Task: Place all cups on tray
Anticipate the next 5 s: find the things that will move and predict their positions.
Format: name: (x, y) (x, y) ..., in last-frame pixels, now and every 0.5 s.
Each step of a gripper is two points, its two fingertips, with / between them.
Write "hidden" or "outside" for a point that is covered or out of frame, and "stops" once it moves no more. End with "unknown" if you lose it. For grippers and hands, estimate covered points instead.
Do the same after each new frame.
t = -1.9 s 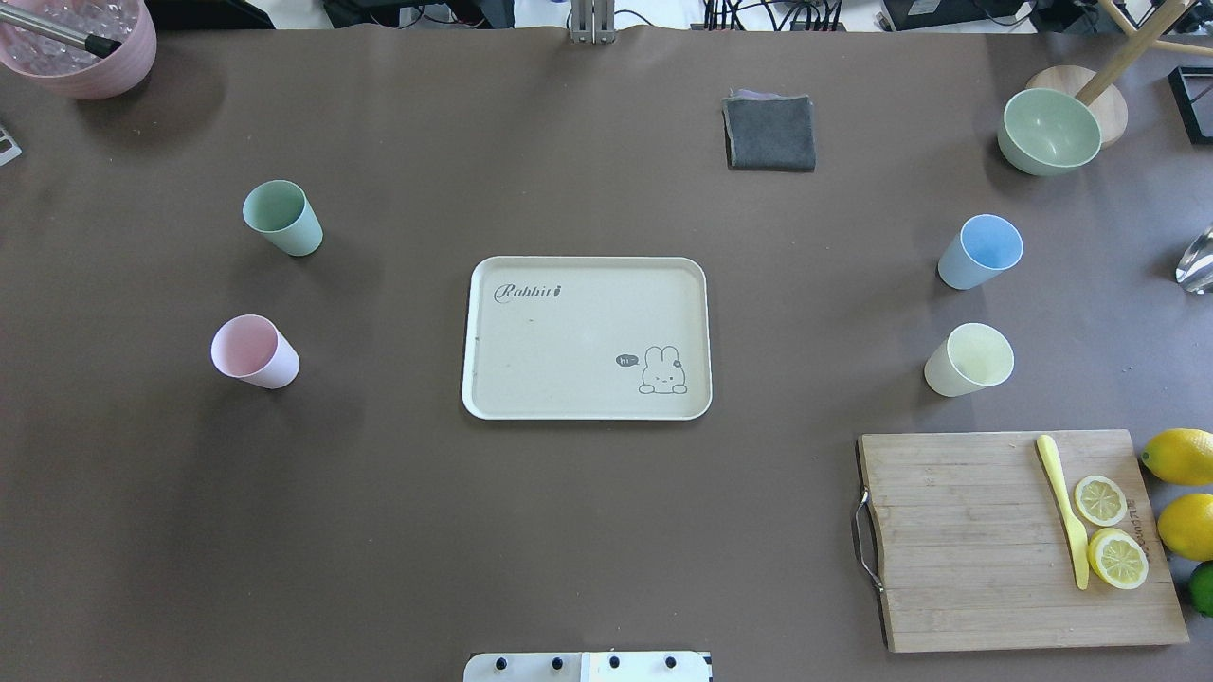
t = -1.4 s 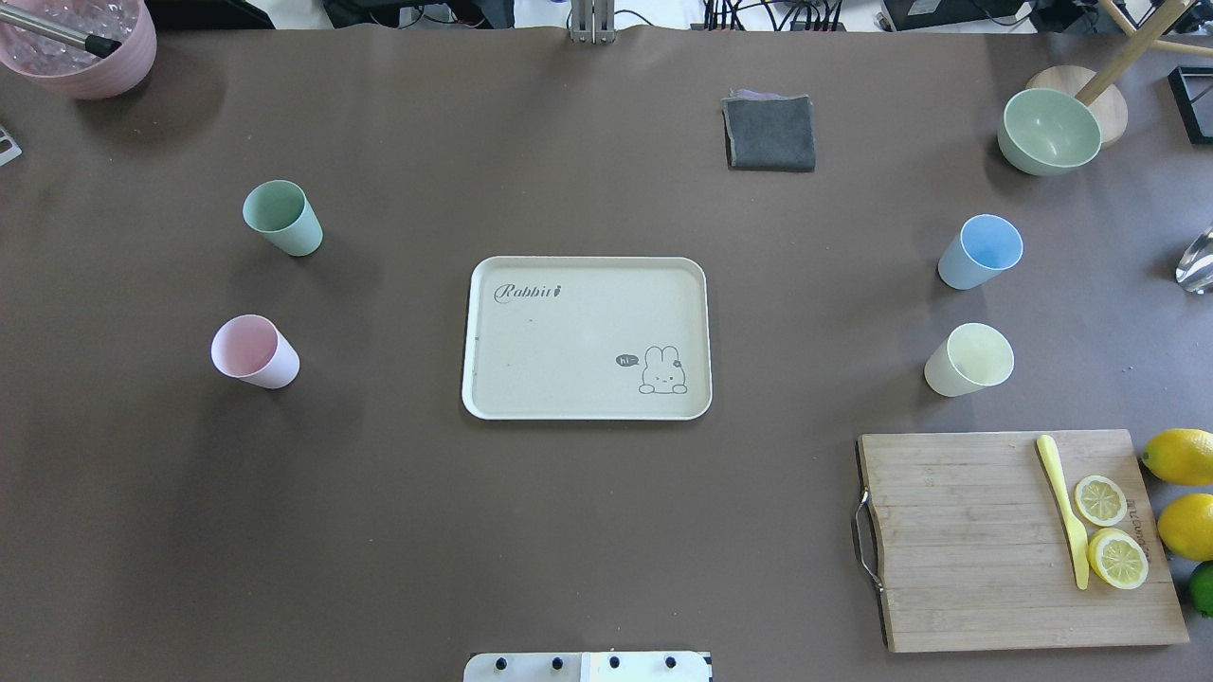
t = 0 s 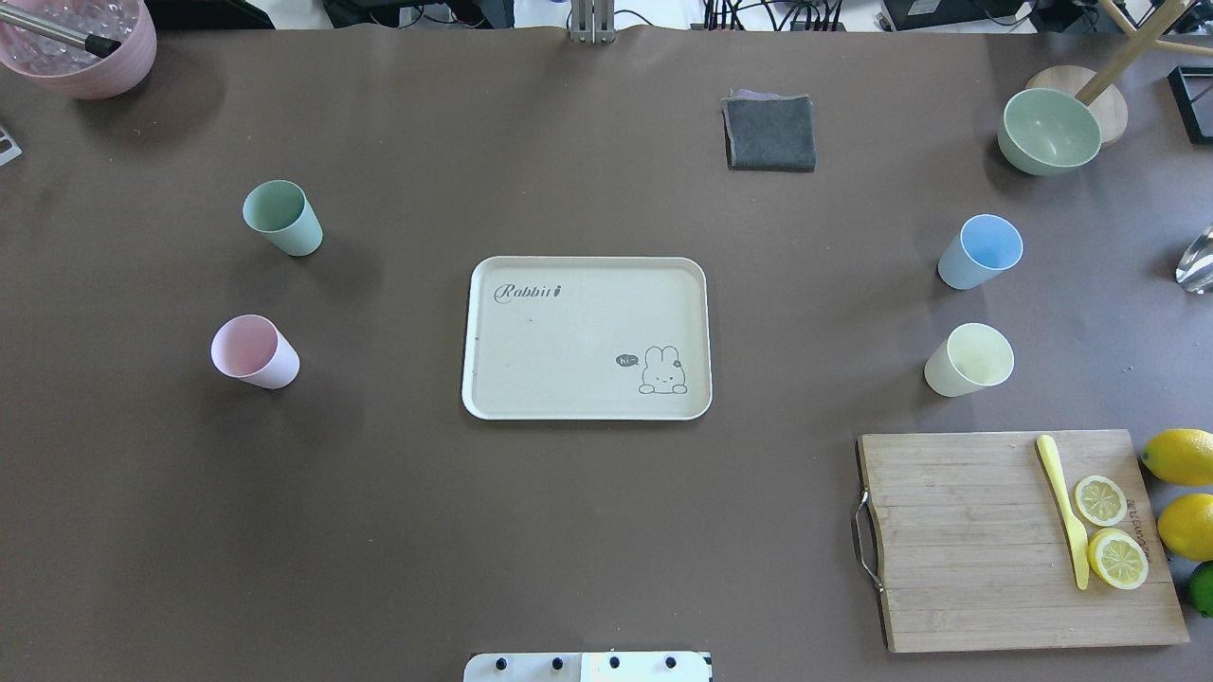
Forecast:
pink cup: (256, 352) (256, 352) (256, 352) (256, 352) (256, 352) (260, 351) (291, 339) (409, 335) (482, 347) (494, 359) (497, 362)
robot's left gripper: outside outside outside/(11, 144) (122, 259)/(186, 260) (186, 316)/(245, 321) (225, 343)/(243, 345) (268, 336)/(270, 337) (397, 311)/(399, 311) (456, 344)/(458, 344) (470, 352)/(472, 352) (440, 323)/(491, 326)
robot's right gripper: outside outside outside (1184, 208)/outside (1172, 212)/outside (1171, 211)/outside (1170, 213)/outside (1170, 214)/outside (1170, 215)/outside (1158, 212)/outside (1122, 196)/(1199, 203)

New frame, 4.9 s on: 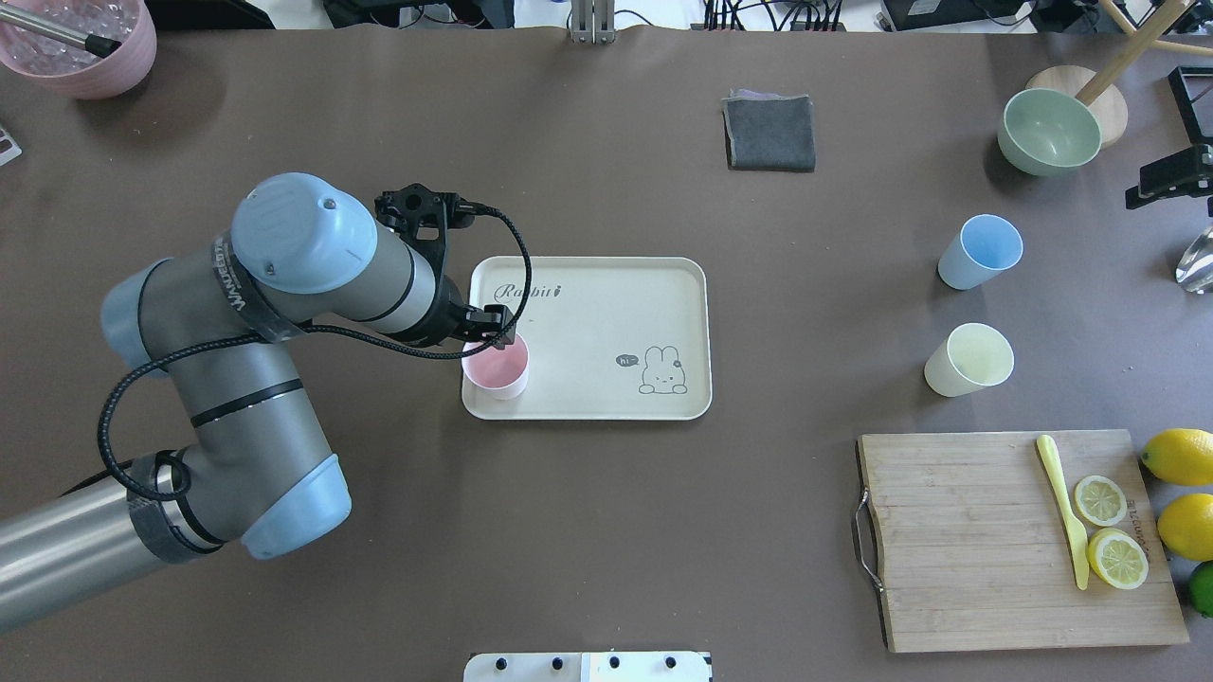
blue cup: (980, 252) (980, 252) (980, 252) (980, 252) (974, 248) (942, 229) (872, 215) (718, 233) (672, 280) stops
robot's left gripper: (450, 335)/(492, 338) (346, 252)/(418, 260) (317, 237)/(389, 246) (314, 235)/(386, 244) (313, 235)/(385, 245) (309, 232)/(381, 241) (219, 195)/(291, 209) (145, 164)/(216, 183) (140, 162)/(212, 181) (140, 164)/(212, 183) (168, 166)/(234, 183)
robot's right gripper: (1131, 201)/(1209, 208) (1072, 189)/(1144, 194) (1022, 216)/(1086, 217) (997, 245)/(1050, 242) (998, 257)/(1006, 257) (957, 230)/(960, 230) (859, 199)/(861, 199) (744, 235)/(746, 236) (680, 260)/(709, 269) (669, 234)/(737, 257) (761, 179)/(834, 200)

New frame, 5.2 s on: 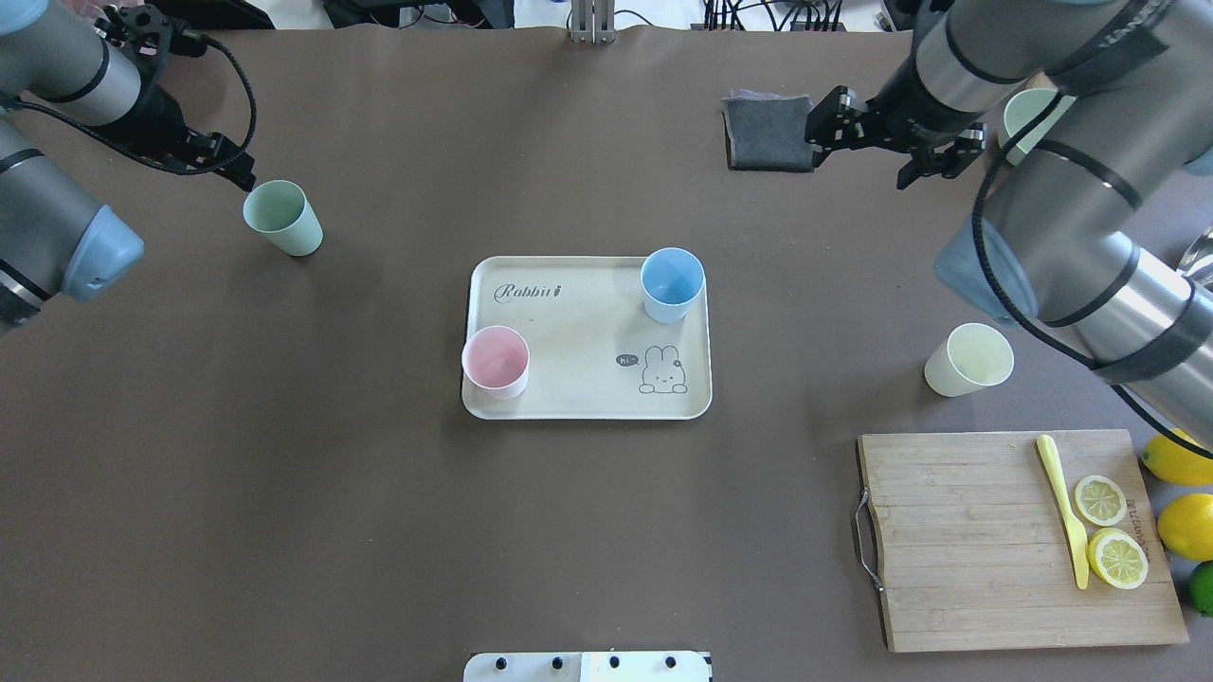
green cup: (282, 218) (283, 218) (296, 219) (389, 236) (472, 256) (499, 277) stops
pale yellow cup: (968, 360) (968, 360) (968, 360) (968, 360) (968, 360) (968, 360) (968, 360) (968, 360) (968, 360) (968, 360) (904, 323)
robot's left gripper: (184, 168)/(247, 184) (220, 194)/(264, 207) (259, 208)/(271, 211) (333, 206)/(335, 206) (446, 254)/(448, 254) (472, 276)/(474, 276) (445, 251)/(488, 254) (346, 188)/(416, 196) (336, 182)/(406, 191) stops
robot's right gripper: (811, 165)/(889, 185) (914, 181)/(994, 192) (998, 184)/(1079, 190) (1078, 227)/(1159, 224) (1100, 246)/(1179, 244) (1094, 244)/(1172, 242) (1077, 246)/(1154, 247) (1010, 291)/(1082, 297) (974, 342)/(1043, 347) (971, 363)/(1015, 363) (933, 331)/(936, 331)

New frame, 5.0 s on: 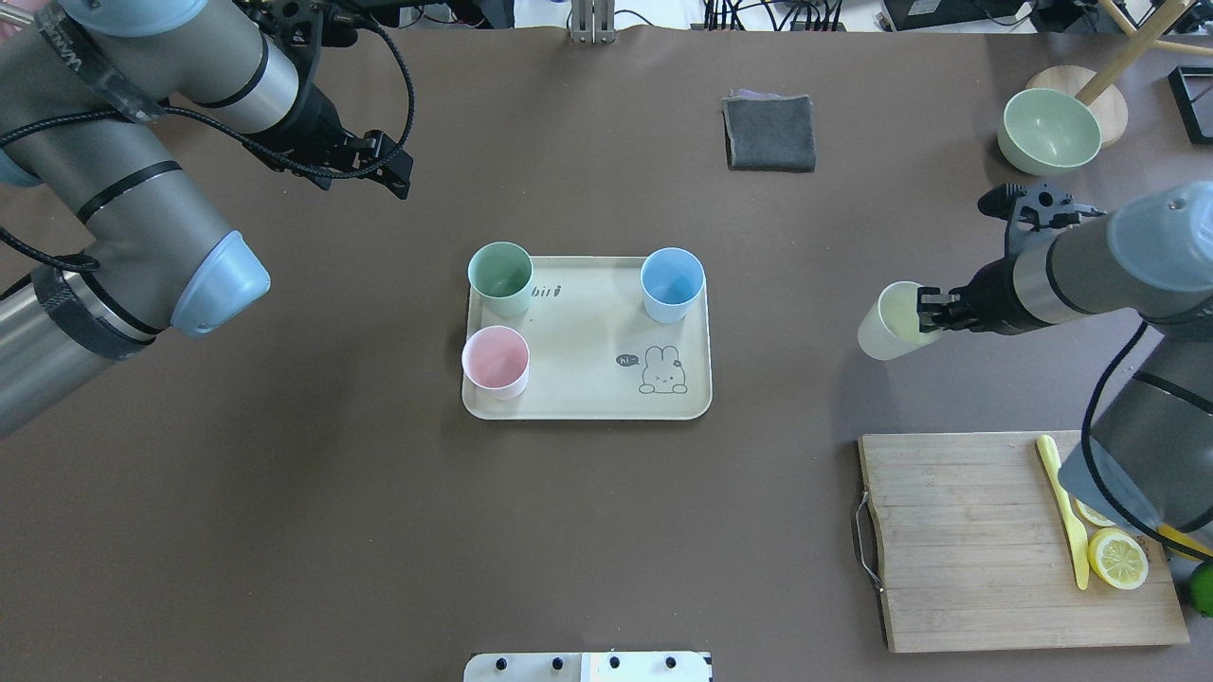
pale yellow cup: (898, 320) (798, 333) (699, 346) (680, 353) stops
robot's left gripper: (331, 182)/(402, 191) (277, 159)/(347, 172) (183, 115)/(252, 136) (157, 109)/(226, 132) (132, 107)/(202, 130) outside/(46, 88) outside outside outside outside outside
robot's right gripper: (924, 326)/(926, 326) (802, 322)/(804, 322) (713, 352)/(716, 353) (692, 351)/(702, 354) (684, 301)/(753, 318) (836, 206)/(916, 211) (1081, 150)/(1170, 134) outside outside outside outside

